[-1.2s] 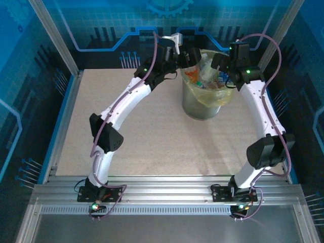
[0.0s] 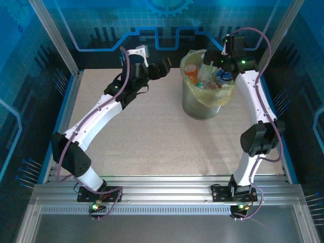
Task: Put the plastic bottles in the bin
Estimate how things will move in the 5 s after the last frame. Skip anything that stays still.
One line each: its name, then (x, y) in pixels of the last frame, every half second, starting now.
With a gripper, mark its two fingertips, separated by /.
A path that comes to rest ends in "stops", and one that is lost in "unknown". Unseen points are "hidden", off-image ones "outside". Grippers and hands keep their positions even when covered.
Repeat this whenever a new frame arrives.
robot's left gripper: (147, 64)/(165, 59) (126, 65)/(144, 59) (104, 94)/(124, 90) (96, 118)/(116, 115) (91, 121)/(111, 118) (96, 119)/(114, 118) (102, 117)/(119, 116) (105, 110)/(122, 110) stops
robot's right gripper: (210, 54)/(229, 60) (218, 53)/(239, 58) (227, 96)/(248, 102) (224, 118)/(243, 121) (218, 115)/(237, 116) (215, 112)/(233, 112) (215, 112)/(233, 111) (211, 113)/(228, 111) stops

